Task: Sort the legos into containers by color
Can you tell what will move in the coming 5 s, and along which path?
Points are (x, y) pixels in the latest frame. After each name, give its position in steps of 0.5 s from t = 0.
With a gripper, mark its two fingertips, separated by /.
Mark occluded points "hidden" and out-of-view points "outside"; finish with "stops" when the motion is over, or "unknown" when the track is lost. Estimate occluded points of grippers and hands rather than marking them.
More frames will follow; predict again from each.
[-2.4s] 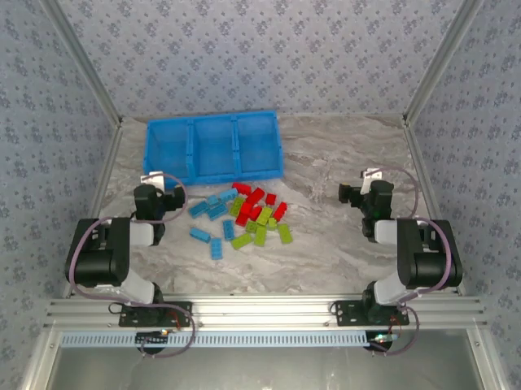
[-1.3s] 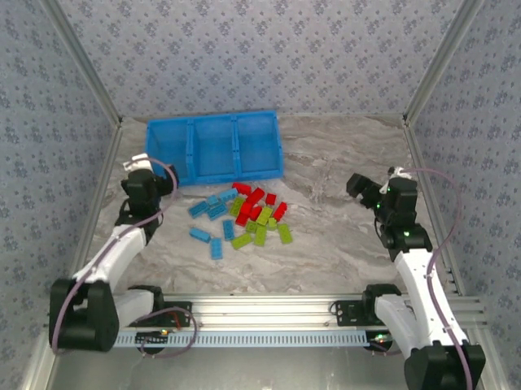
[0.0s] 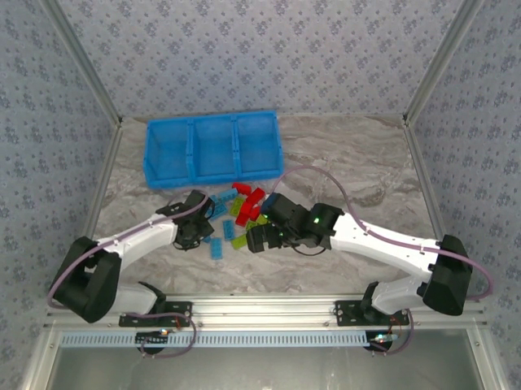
blue lego brick: (200, 235) hidden hidden hidden hidden (176, 161) stops
green lego brick: hidden hidden hidden hidden (285, 234) hidden hidden (324, 188) hidden hidden hidden
robot's left gripper: (192, 240)/(205, 230) (191, 227)/(196, 223) (160, 159)/(165, 156) (162, 155)/(174, 149) (207, 172)/(231, 179) (202, 217)/(227, 234) (189, 211)/(216, 227) (184, 210)/(213, 225) (183, 210)/(211, 224) (173, 208)/(203, 218) (151, 206)/(183, 208)
robot's right gripper: (254, 241)/(283, 234) (249, 238)/(278, 229) (257, 232)/(286, 225) (270, 231)/(300, 226) (281, 225)/(309, 224) (281, 236)/(293, 234) (294, 208)/(318, 207) (308, 184)/(333, 181) (315, 191)/(324, 189) (298, 174)/(306, 173) (216, 162)/(224, 160)

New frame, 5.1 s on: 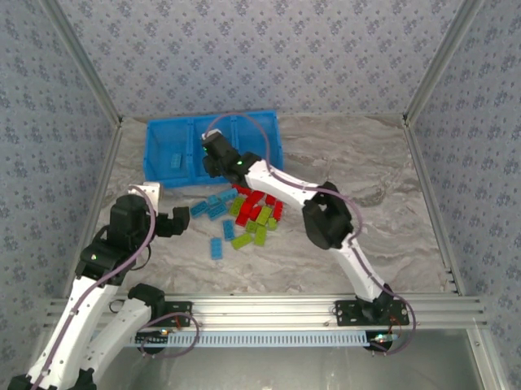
red lego brick: (278, 210) (278, 210) (278, 210) (278, 210) (278, 210) (278, 210) hidden (254, 152) stops
robot's left gripper: (150, 206)/(183, 208) (151, 207)/(183, 208) (192, 214)/(220, 209) (265, 200)/(283, 202) (275, 207)/(283, 209) (277, 202)/(282, 203) (258, 134)/(263, 134) (252, 125)/(263, 126) (228, 178)/(241, 185) (205, 221)/(222, 233) (200, 222)/(226, 240)
robot's right gripper: (211, 161)/(218, 158) (205, 158)/(217, 153) (254, 183)/(276, 171) (306, 222)/(333, 216) (313, 221)/(340, 217) (313, 220)/(341, 217) (315, 219)/(342, 217) (313, 220)/(341, 220) (279, 226)/(304, 225) (267, 228)/(278, 226) (269, 211)/(276, 210)

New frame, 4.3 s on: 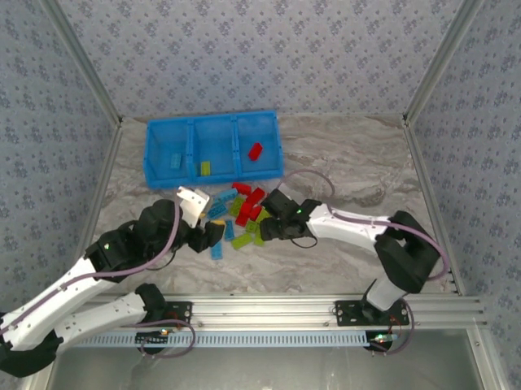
robot's left gripper: (207, 212)/(223, 222) (204, 224)/(226, 240) (180, 215)/(211, 222) (163, 219)/(195, 214) (168, 229)/(196, 217) (184, 223)/(208, 207) (183, 218)/(207, 203) (185, 218)/(205, 207) (179, 225)/(200, 213) (172, 214)/(195, 198) (180, 216)/(190, 209)
robot's right gripper: (267, 232)/(287, 229) (271, 223)/(277, 222) (235, 172)/(241, 171) (212, 158)/(218, 155) (211, 157)/(221, 151) (241, 200)/(264, 187) (267, 222)/(291, 213) (266, 222)/(291, 214) (262, 224)/(286, 215) stops

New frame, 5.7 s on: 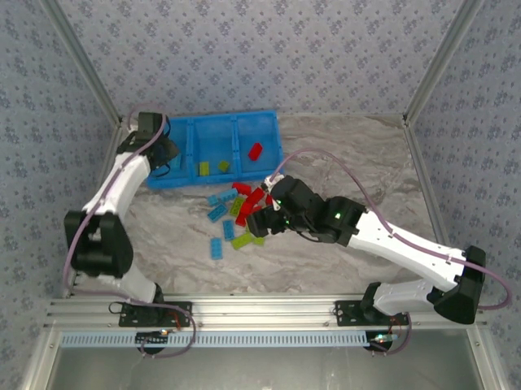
green lego brick: (260, 235) (260, 235) (260, 235) (260, 235) hidden hidden hidden hidden (214, 169) stops
robot's left gripper: (162, 156)/(169, 151) (162, 152)/(174, 144) (202, 174)/(218, 175) (199, 219)/(224, 234) (201, 221)/(226, 235) (201, 222)/(225, 236) (178, 212)/(207, 222) (169, 210)/(200, 218) (172, 211)/(203, 216) (189, 209)/(217, 216) (188, 210)/(216, 218)
robot's right gripper: (252, 219)/(276, 208) (258, 218)/(283, 207) (266, 210)/(293, 208) (255, 232)/(274, 231) (256, 235)/(271, 235) (268, 230)/(275, 230) (227, 167)/(234, 166) (205, 153)/(218, 149) (224, 154)/(240, 148) (276, 195)/(294, 194) (263, 197)/(279, 198)

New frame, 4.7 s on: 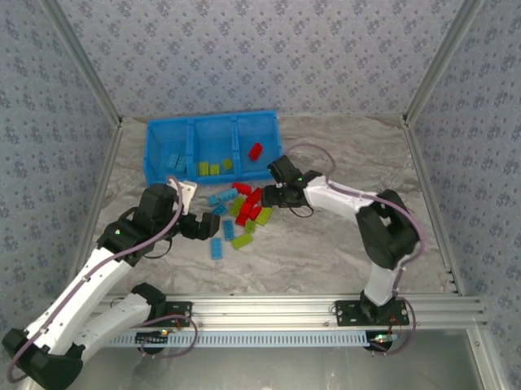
robot's left gripper: (189, 210)/(216, 218) (188, 210)/(216, 218) (187, 209)/(216, 218) (186, 209)/(214, 217) (183, 211)/(213, 212) (213, 224)/(236, 222) (221, 229)/(236, 227) (221, 217)/(229, 216) (160, 146)/(168, 142) (160, 146)/(172, 141) (196, 186)/(210, 184)
robot's right gripper: (267, 200)/(285, 200) (269, 198)/(279, 199) (271, 178)/(280, 177) (252, 153)/(260, 152) (253, 147)/(266, 145) (279, 184)/(301, 181) (279, 219)/(302, 215) (270, 220)/(294, 215) (271, 220)/(294, 215) (276, 222)/(300, 217) (253, 238)/(278, 231)

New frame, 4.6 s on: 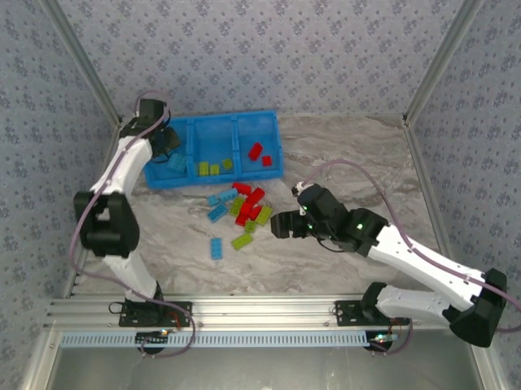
green lego brick: (242, 241) hidden hidden hidden hidden hidden hidden (210, 170) hidden (210, 170) (210, 170)
robot's left gripper: (162, 147)/(173, 141) (195, 205)/(211, 205) (180, 234)/(207, 233) (186, 235)/(214, 235) (187, 219)/(213, 219) (183, 224)/(210, 224) (190, 226)/(218, 226) (197, 217)/(221, 220) (211, 212)/(224, 214) (214, 212)/(222, 213) (171, 162)/(179, 160)
robot's right gripper: (275, 222)/(299, 218) (245, 242)/(271, 234) (231, 248)/(255, 237) (242, 239)/(255, 232) (216, 162)/(230, 155) (204, 160)/(221, 149) (226, 165)/(247, 154) (277, 219)/(299, 211) (280, 223)/(303, 217) (275, 223)/(298, 217) (277, 220)/(300, 215)

